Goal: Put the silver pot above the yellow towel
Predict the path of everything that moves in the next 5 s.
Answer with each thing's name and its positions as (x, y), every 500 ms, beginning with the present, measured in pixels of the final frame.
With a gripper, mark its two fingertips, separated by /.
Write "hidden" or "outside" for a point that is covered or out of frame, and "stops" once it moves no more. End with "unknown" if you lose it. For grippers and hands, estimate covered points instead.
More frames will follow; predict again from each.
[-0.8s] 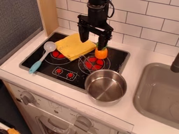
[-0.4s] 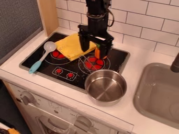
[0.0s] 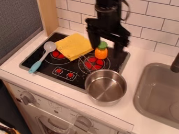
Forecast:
silver pot: (105, 87) (105, 87) (105, 87) (105, 87) (105, 87) (105, 87) (102, 82) (89, 60) (81, 39) (76, 39) (72, 40)
black robot gripper: (95, 48)/(116, 57) (114, 75)/(135, 89) (115, 85)/(135, 100) (108, 93)/(128, 108) (110, 97)/(125, 108) (115, 99)/(124, 107) (116, 94)/(121, 98) (105, 68)/(110, 72) (96, 47)/(100, 50) (89, 45)/(93, 48) (84, 45)/(88, 47)

